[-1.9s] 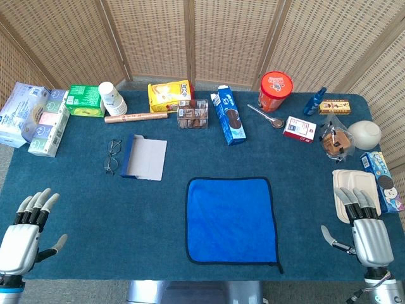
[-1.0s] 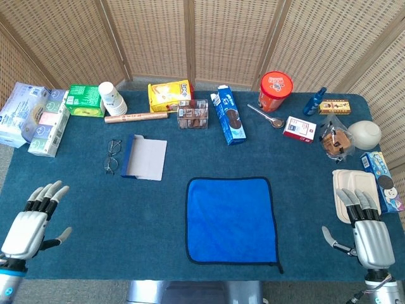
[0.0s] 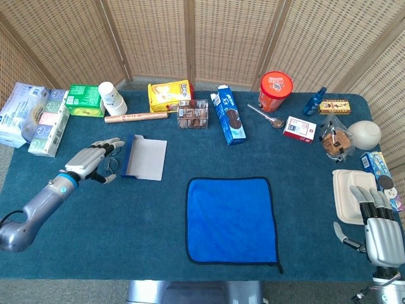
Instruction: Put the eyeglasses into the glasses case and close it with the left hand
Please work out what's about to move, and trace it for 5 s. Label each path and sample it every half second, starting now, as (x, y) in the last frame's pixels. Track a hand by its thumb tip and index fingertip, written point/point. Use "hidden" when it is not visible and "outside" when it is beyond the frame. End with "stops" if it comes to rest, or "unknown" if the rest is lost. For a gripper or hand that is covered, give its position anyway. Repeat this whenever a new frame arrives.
blue and grey glasses case: (144, 158) (144, 158) (144, 158) (145, 159) (146, 166) (147, 172) (147, 174) (147, 174) (149, 179) (149, 183) (147, 188)
left robot hand: (115, 175)/(125, 143) (127, 163)/(134, 133) (136, 155)/(142, 127) (145, 157)/(152, 130) (155, 163)/(164, 137) (168, 174)/(179, 148) (158, 169)/(169, 142) (153, 171)/(162, 145) (161, 179)/(171, 153) (168, 189)/(182, 163) (165, 194)/(178, 168)
right robot hand: (335, 222)/(352, 186) (339, 222)/(356, 186) (347, 224)/(367, 188) (350, 225)/(372, 191) (353, 228)/(376, 193) (355, 230)/(379, 195) (355, 230)/(378, 195) (356, 231)/(379, 196) (361, 234)/(385, 198) (366, 236)/(392, 200) (365, 236)/(392, 200)

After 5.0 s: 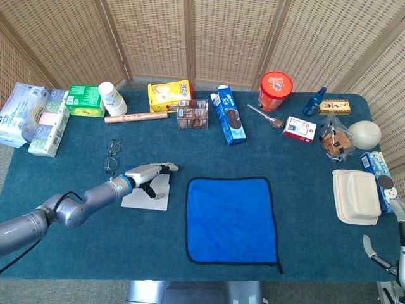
thin-framed eyeglasses: (113, 156) (113, 156) (113, 156) (113, 156) (113, 156) (117, 155) (122, 154) stops
left robot hand: (165, 194)/(178, 168) (147, 177)/(161, 150) (109, 166)/(123, 139) (100, 167)/(112, 138) (102, 167)/(114, 139) (114, 165)/(127, 138) (126, 163)/(137, 134) (122, 160)/(131, 136) (118, 158)/(125, 142) (122, 158)/(127, 148) (121, 158)/(123, 153)
right robot hand: (365, 236)/(392, 200) (361, 234)/(387, 199) (354, 229)/(378, 195) (354, 229)/(378, 194) (358, 231)/(382, 196) (361, 232)/(386, 197) (362, 233)/(386, 198) (363, 234)/(389, 199) (367, 235)/(393, 200) (370, 236)/(398, 202) (372, 237)/(400, 202)

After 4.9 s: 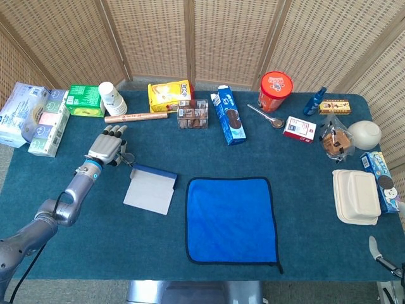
thin-framed eyeglasses: (123, 155) (123, 158) (121, 157) (118, 157) (130, 167) (146, 177) (153, 183) stops
left robot hand: (120, 158)/(123, 153) (122, 160)/(123, 156) (119, 157)/(120, 153) (117, 157)/(118, 153) (129, 167)/(130, 163) (142, 176)/(143, 173) (148, 183)/(149, 179) (148, 184)/(150, 180) (150, 184)/(154, 176) (148, 183)/(160, 158) (144, 188)/(154, 157)
right robot hand: (371, 237)/(399, 202) (373, 238)/(402, 203) (371, 238)/(400, 203) (367, 236)/(394, 201) (370, 238)/(398, 203) (376, 240)/(403, 206) (382, 243)/(404, 209) (383, 244)/(404, 211) stops

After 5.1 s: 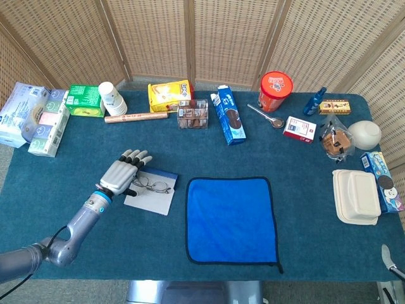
blue and grey glasses case: (151, 189) (151, 189) (151, 189) (151, 189) (151, 189) (151, 189) (151, 189) (151, 194) (152, 201) (154, 211) (151, 222)
thin-framed eyeglasses: (151, 184) (152, 185) (154, 183) (157, 180) (156, 180) (156, 180) (156, 180) (156, 184) (157, 191) (160, 200) (156, 211)
left robot hand: (142, 189)/(152, 158) (147, 188)/(155, 158) (152, 185)/(159, 156) (155, 181)/(163, 152) (152, 183)/(160, 153) (153, 187)/(160, 158) (159, 193)/(167, 164) (159, 201)/(169, 173) (160, 210)/(171, 181) (161, 221)/(174, 192) (156, 233)/(169, 202)

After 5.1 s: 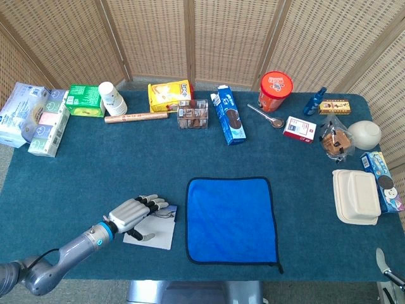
blue and grey glasses case: (150, 224) (148, 234) (144, 244) (141, 250) (139, 257) (139, 260) stops
thin-framed eyeglasses: (155, 213) (154, 224) (149, 232) (145, 239) (143, 246) (142, 248) stops
left robot hand: (154, 235)/(168, 205) (152, 246)/(167, 215) (147, 255)/(162, 224) (140, 263)/(156, 230) (137, 272)/(153, 238) (136, 277)/(153, 242) (138, 279)/(155, 244) (134, 269)/(148, 233) (112, 265)/(125, 230) (102, 277)/(115, 245) (99, 289)/(115, 259)
right robot hand: (378, 249)/(404, 214) (378, 251)/(404, 217) (373, 253)/(403, 217) (368, 254)/(397, 218) (367, 257)/(395, 220) (368, 258)/(396, 222) (370, 260)/(399, 224) (369, 258)/(397, 222) (358, 248)/(383, 211) (347, 243)/(370, 205) (349, 246)/(371, 207)

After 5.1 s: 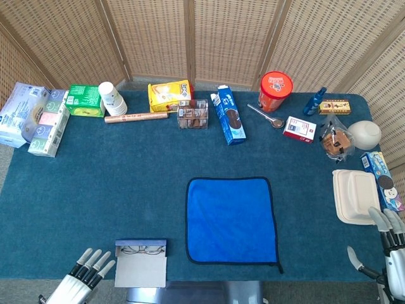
blue and grey glasses case: (140, 263) (140, 263) (140, 263) (140, 263) (141, 262) (141, 261) (142, 260) (142, 256) (142, 256) (144, 250) (148, 243)
thin-framed eyeglasses: (143, 250) (143, 250) (143, 250) (143, 250) (143, 250) (144, 249) (144, 249) (145, 248) (147, 244) (150, 241) (151, 241)
left robot hand: (98, 291)/(115, 262) (104, 295)/(125, 263) (115, 296)/(137, 267) (122, 293)/(142, 267) (126, 289)/(148, 266) (129, 285)/(152, 265) (128, 280)/(147, 261) (126, 276)/(139, 257) (124, 276)/(137, 256) (125, 264)/(134, 246) (130, 248)/(139, 226)
right robot hand: (349, 247)/(371, 208) (363, 256)/(388, 217) (375, 262)/(403, 225) (384, 268)/(404, 233) (391, 273)/(404, 239) (395, 277)/(404, 243) (396, 278)/(404, 245) (398, 279)/(404, 246) stops

